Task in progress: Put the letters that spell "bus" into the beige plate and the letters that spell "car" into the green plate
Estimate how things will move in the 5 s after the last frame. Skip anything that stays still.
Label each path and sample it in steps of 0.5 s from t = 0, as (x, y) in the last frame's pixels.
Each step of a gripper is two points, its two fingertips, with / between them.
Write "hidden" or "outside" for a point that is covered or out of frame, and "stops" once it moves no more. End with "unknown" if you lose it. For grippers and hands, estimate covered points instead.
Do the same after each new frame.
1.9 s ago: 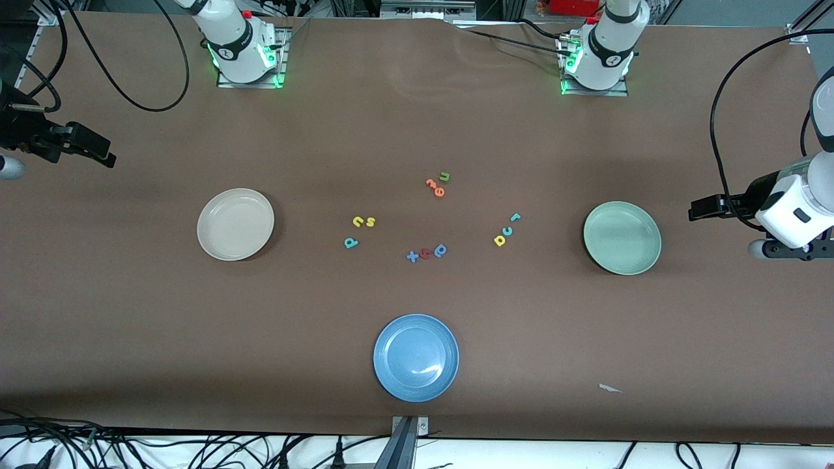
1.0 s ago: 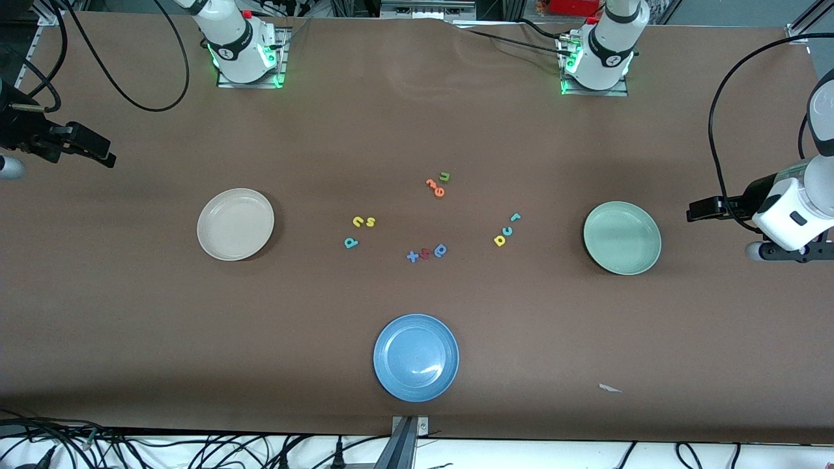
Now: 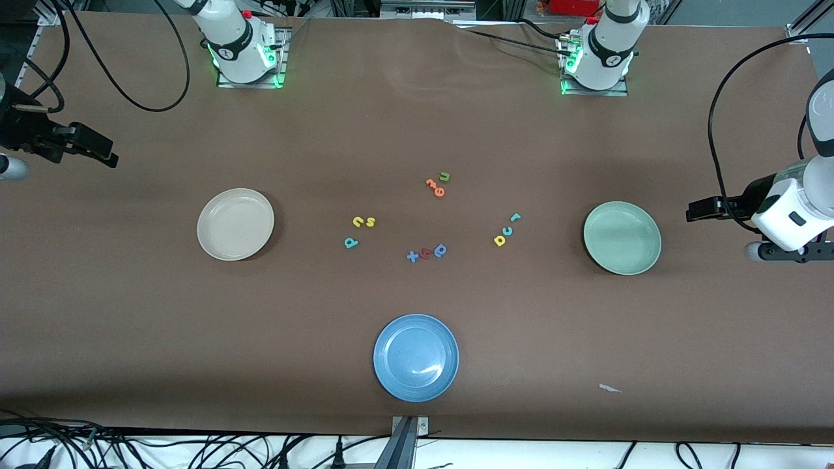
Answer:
robot's left gripper: (688, 216)/(733, 215) (650, 213)/(694, 215) (573, 214)/(611, 213) (514, 218)/(546, 215) (498, 216)/(524, 213) (499, 216)/(522, 213) (500, 214)/(517, 212) (503, 215)/(514, 213) (506, 215)/(512, 214) (506, 217)/(517, 216) (506, 222)/(520, 220)
robot's right gripper: (64, 159)/(115, 163) (119, 164)/(166, 165) (181, 180)/(223, 186) (266, 203)/(301, 219) (325, 219)/(346, 239) (341, 233)/(355, 253) (345, 235)/(357, 254) (347, 236)/(357, 252) (349, 241)/(354, 249) (321, 234)/(328, 241) (252, 231)/(262, 236)

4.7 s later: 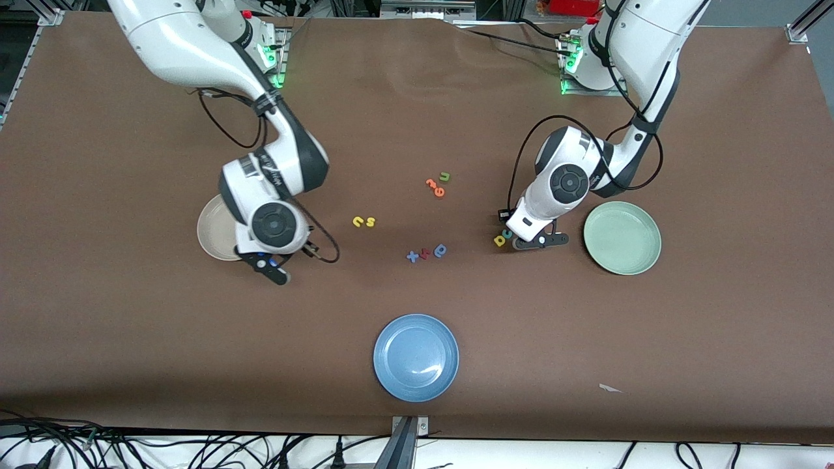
robot's left gripper: (506, 221)/(520, 219) (506, 224)/(519, 222) (506, 226)/(519, 224) (509, 230)/(522, 228) (511, 230)/(521, 228) (528, 236)/(539, 234) (608, 225)/(619, 225) (602, 226)/(614, 227) (597, 231)/(626, 232) (542, 215)/(576, 211) (493, 228)/(523, 222)
robot's right gripper: (289, 234)/(298, 240) (235, 225)/(245, 229) (231, 219)/(251, 226) (251, 207)/(283, 223) (321, 201)/(341, 227) (367, 209)/(378, 235) (365, 214)/(373, 239) (370, 212)/(376, 234) stops

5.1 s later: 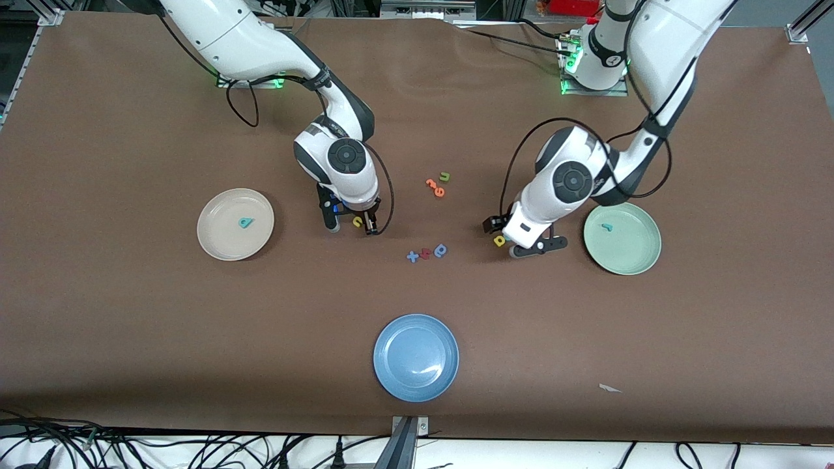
robot's left gripper: (488, 230)/(518, 224) (490, 238)/(519, 232) (492, 241)/(517, 234) (493, 245)/(517, 236) (497, 247)/(523, 241) (493, 244)/(523, 240) (485, 248)/(519, 247) (488, 237)/(522, 235) (494, 235)/(529, 235) (490, 227)/(522, 236) (497, 228)/(521, 236)
robot's right gripper: (367, 212)/(372, 229) (368, 218)/(371, 227) (358, 213)/(361, 222) (299, 207)/(305, 215) (222, 211)/(232, 216) (216, 208)/(230, 214) (220, 206)/(252, 217) (274, 204)/(304, 219) (339, 212)/(357, 227) (349, 217)/(365, 229) (350, 217)/(364, 228)

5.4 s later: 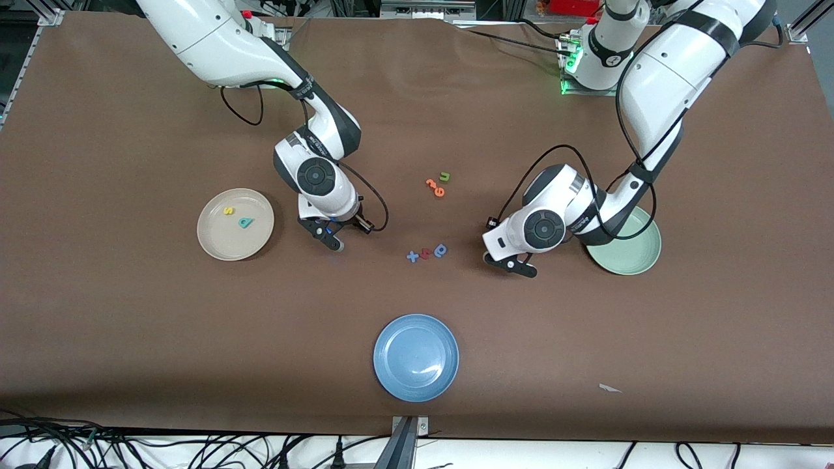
robot's left gripper: (497, 228)/(515, 234) (494, 232)/(512, 237) (496, 232)/(511, 237) (500, 234)/(509, 237) (509, 231)/(519, 234) (563, 220)/(574, 222) (634, 223)/(644, 225) (623, 225)/(637, 228) (606, 230)/(640, 236) (517, 242)/(550, 238) (486, 247)/(513, 236)
robot's right gripper: (353, 219)/(362, 226) (346, 219)/(353, 224) (273, 229)/(283, 232) (231, 237)/(241, 238) (218, 234)/(236, 236) (203, 224)/(240, 228) (156, 206)/(200, 207) (81, 185)/(130, 188) (71, 166)/(122, 169) (69, 162)/(121, 164) (76, 170)/(129, 170)

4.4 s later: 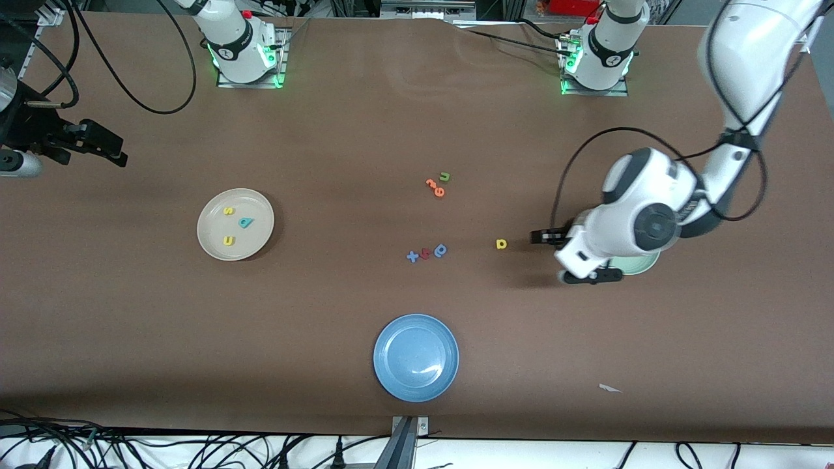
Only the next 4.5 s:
robot's left gripper: (535, 238)/(569, 236) (487, 246)/(515, 236) (485, 256)/(508, 244) (483, 252)/(504, 242) (484, 251)/(501, 243) (488, 250)/(497, 245) (511, 252)/(521, 247) (578, 227)/(590, 225) (623, 210)/(633, 210) (614, 209)/(627, 210)
robot's right gripper: (71, 160)/(123, 162) (75, 169)/(128, 169) (77, 168)/(130, 168) (66, 168)/(118, 170) (74, 174)/(125, 177) (83, 189)/(133, 192) stops

